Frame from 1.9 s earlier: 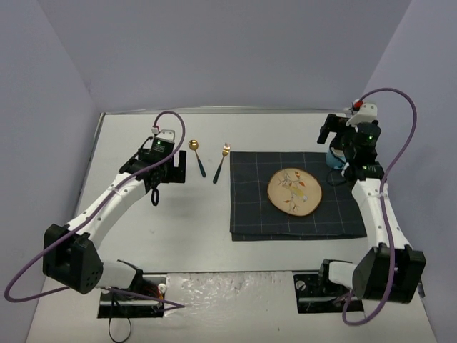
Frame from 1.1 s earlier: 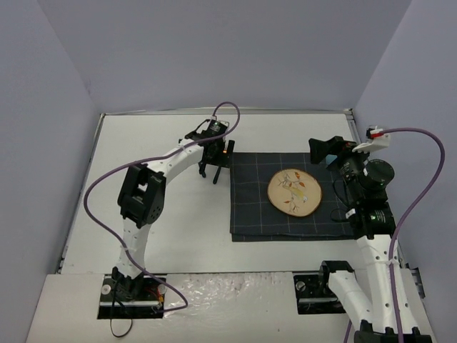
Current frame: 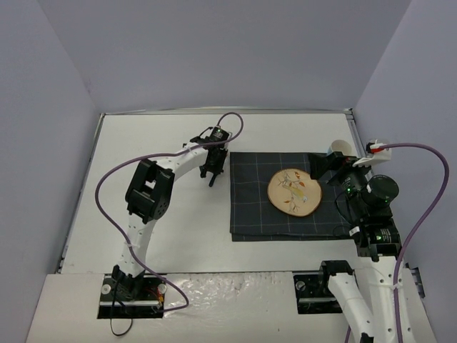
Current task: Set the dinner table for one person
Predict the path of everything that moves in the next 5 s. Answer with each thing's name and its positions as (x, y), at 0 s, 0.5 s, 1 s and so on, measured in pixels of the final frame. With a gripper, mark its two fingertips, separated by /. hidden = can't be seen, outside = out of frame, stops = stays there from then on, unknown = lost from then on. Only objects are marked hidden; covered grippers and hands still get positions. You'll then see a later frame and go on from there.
gold fork with green handle: (218, 166) (251, 179) (249, 197) (246, 199) stops
left gripper: (214, 169)/(220, 171) (247, 184)/(254, 185) (245, 201)/(252, 202) (243, 204)/(250, 204) (241, 204)/(249, 205) (239, 204)/(251, 206) (199, 187)/(221, 186) (155, 169)/(189, 165) (112, 151)/(157, 144) stops
right gripper: (313, 178)/(331, 184) (313, 183)/(329, 189) (310, 190)/(327, 193) (310, 190)/(327, 194) (310, 191)/(327, 195) (311, 191)/(327, 196) (285, 185)/(304, 185) (258, 177)/(279, 174) (230, 170)/(254, 162) (219, 169)/(238, 163) (209, 169)/(222, 165)

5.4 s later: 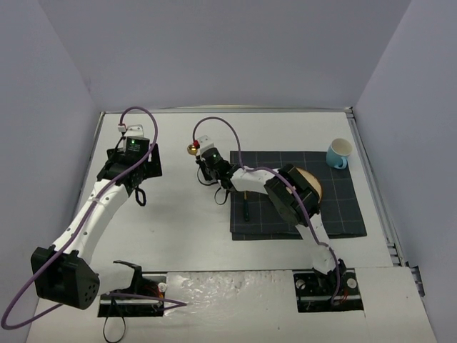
gold spoon with green handle: (199, 162) (213, 183) (212, 185) (218, 183) (283, 172) (321, 173) (330, 182) (335, 189) (337, 194) stops
right gripper: (200, 169)/(207, 166) (213, 190)/(219, 187) (211, 191)/(218, 189) (220, 191)/(226, 188) (283, 182)/(289, 181) (319, 182)/(325, 181) (329, 188)/(335, 187) (334, 194)/(340, 193) (336, 198)/(342, 197) (338, 200)/(345, 199) (337, 202)/(346, 200)

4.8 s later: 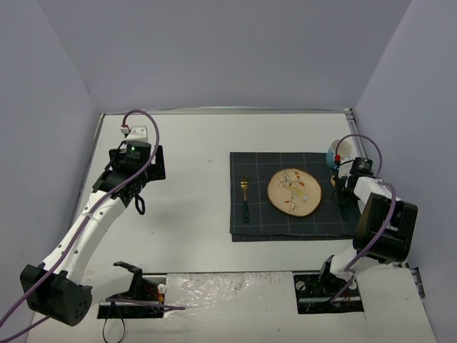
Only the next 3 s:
left gripper: (111, 151)/(159, 146) (111, 151)/(159, 146) (111, 151)/(159, 146) (98, 157)/(147, 150) (86, 172)/(137, 162) (83, 182)/(133, 171) (82, 183)/(132, 171)
right gripper: (338, 202)/(346, 200) (336, 202)/(348, 200) (345, 172)/(364, 175) (348, 195)/(366, 204) (349, 216)/(366, 229) (350, 220)/(366, 234) (351, 220)/(366, 235)

